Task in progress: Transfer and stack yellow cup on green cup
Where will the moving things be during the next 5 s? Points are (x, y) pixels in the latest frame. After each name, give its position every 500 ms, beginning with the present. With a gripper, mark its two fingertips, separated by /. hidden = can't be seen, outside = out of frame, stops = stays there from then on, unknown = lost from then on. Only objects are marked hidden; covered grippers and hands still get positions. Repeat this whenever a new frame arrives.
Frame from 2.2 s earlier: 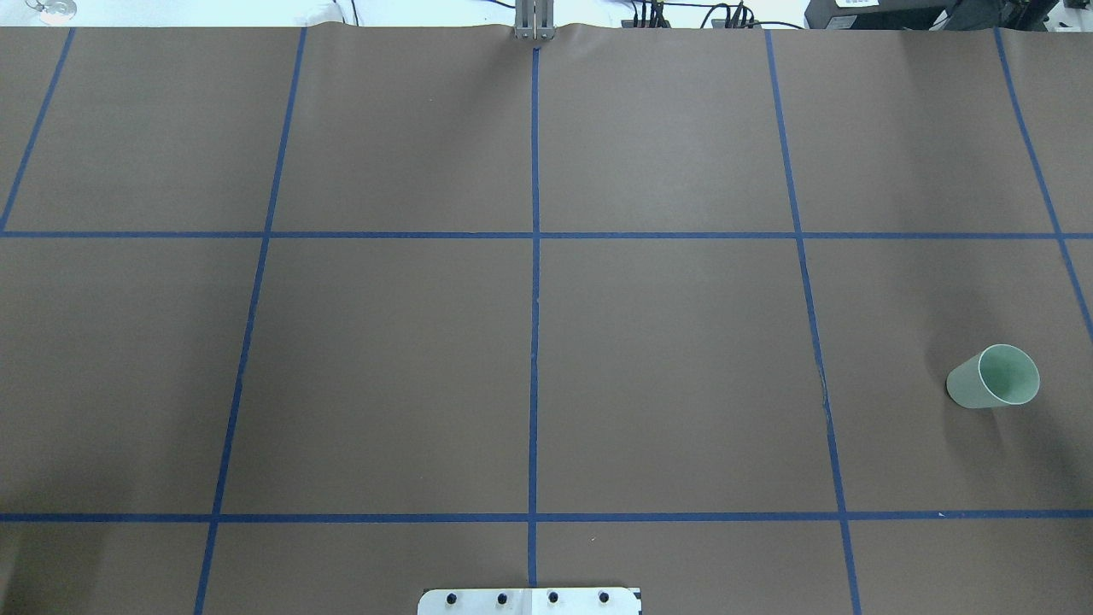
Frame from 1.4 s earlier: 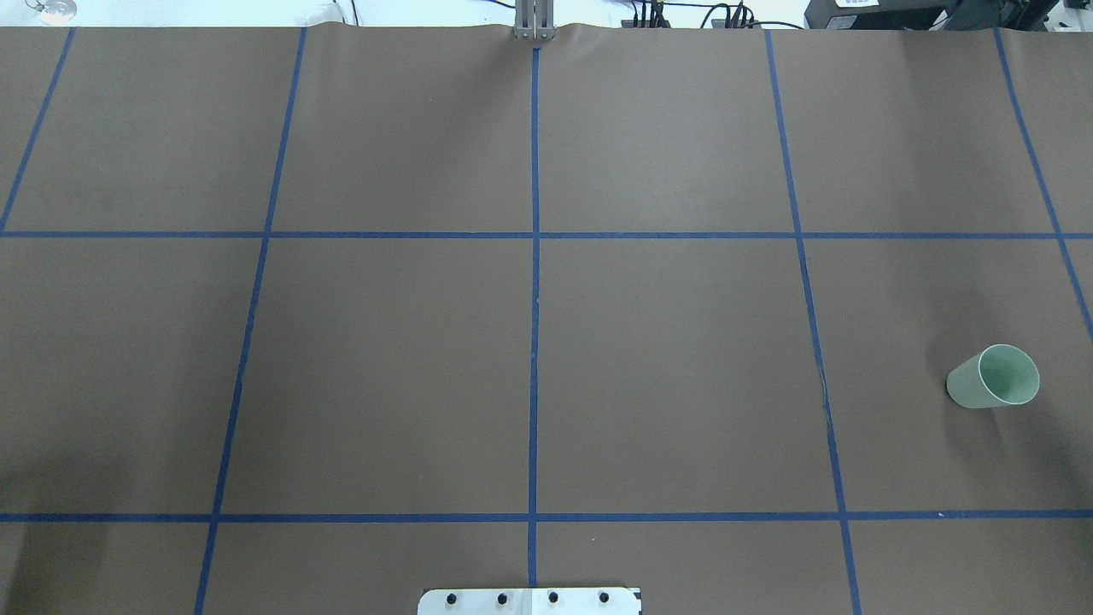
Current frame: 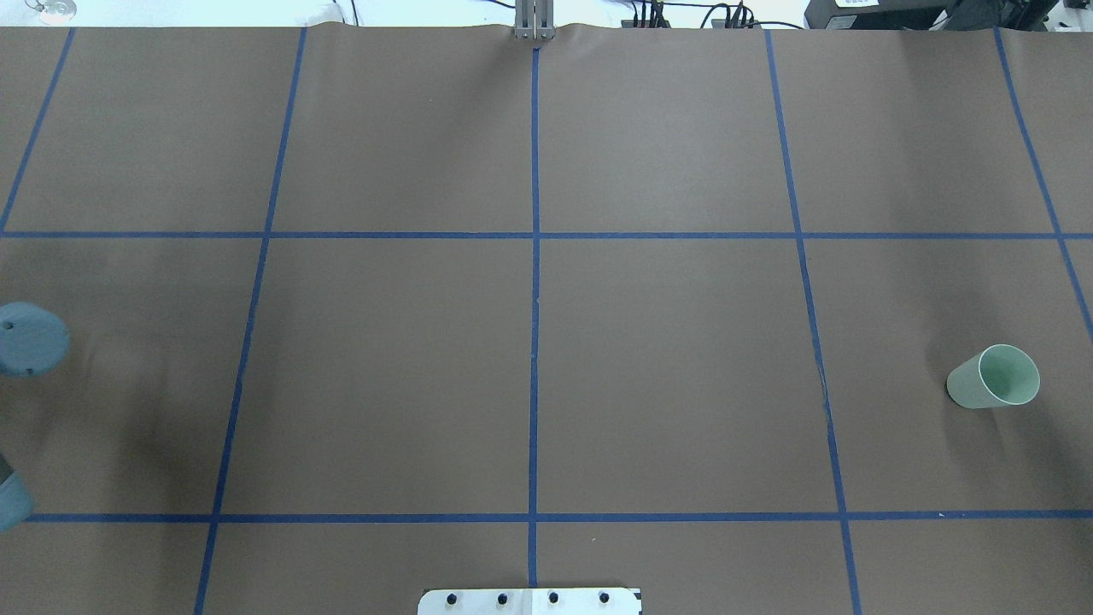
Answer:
yellow cup: hidden (75, 171) (255, 141) (418, 147) (510, 166) (540, 185) (546, 195) (564, 227) (573, 244) (577, 251) (580, 264)
robot's left gripper: outside (64, 209)/(108, 186) (257, 160)/(301, 152) (410, 166)/(453, 168) (502, 182)/(542, 200) (529, 195)/(566, 219) (536, 210)/(573, 235) (550, 230)/(586, 260) (560, 242)/(594, 275) (563, 249)/(597, 283) (564, 267)/(598, 300)
robot's right gripper: outside outside outside (1078, 217)/outside (965, 186)/(1019, 175) (792, 169)/(854, 170) (679, 172)/(744, 179) (633, 195)/(698, 203) (602, 213)/(669, 221) (588, 238)/(654, 245) (589, 245)/(647, 250)

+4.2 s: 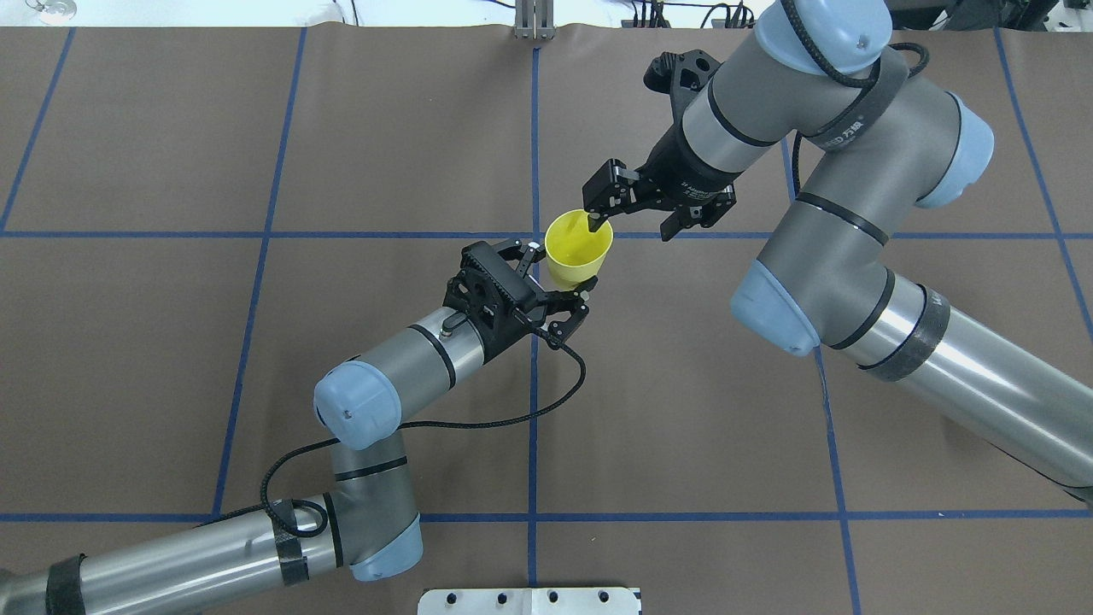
yellow cup: (576, 248) (579, 254) (580, 273) (581, 277) (581, 277) (581, 277) (577, 278) (620, 245) (695, 211) (844, 213) (981, 253)
robot's left gripper: (561, 245)/(596, 278) (564, 254)/(598, 288) (564, 271)/(599, 305) (565, 272)/(600, 306) (565, 272)/(600, 306) (566, 272)/(600, 306) (567, 267)/(609, 308) (562, 258)/(612, 307) (558, 249)/(608, 300) (486, 213)/(539, 247) (392, 150)/(445, 161)
robot's right gripper: (595, 225)/(661, 233) (587, 243)/(650, 248) (590, 251)/(642, 255) (586, 261)/(637, 264) (593, 269)/(622, 270) (594, 272)/(618, 273) (602, 274)/(608, 275) (623, 251)/(626, 251) (721, 207)/(724, 208) (881, 208)/(884, 209) (1027, 255)/(1030, 255)

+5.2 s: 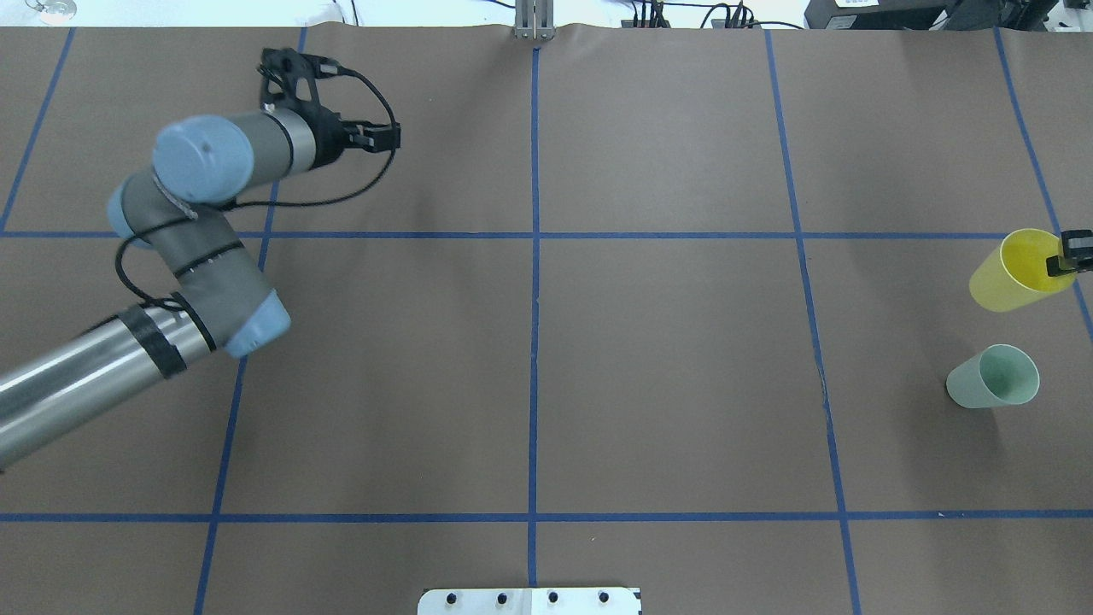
yellow cup: (1021, 270) (1035, 307) (1037, 323) (1037, 336) (1035, 348) (1025, 357) (1014, 365) (1006, 372) stops
robot's left gripper: (344, 120)/(398, 130) (199, 74)/(258, 87) (137, 99)/(196, 108) (135, 97)/(193, 106) (135, 92)/(194, 101) (135, 90)/(194, 99) (128, 86)/(187, 94) (41, 79)/(102, 89) outside outside outside
robot's right gripper: (1051, 267)/(1054, 267) (1070, 306)/(1073, 306) (1070, 326)/(1073, 326) (1069, 340)/(1072, 340) (1066, 346)/(1069, 346) (1059, 349)/(1064, 349) (1037, 347)/(1078, 348) (1021, 305)/(1088, 307) (1035, 234)/outside (1090, 190)/outside outside

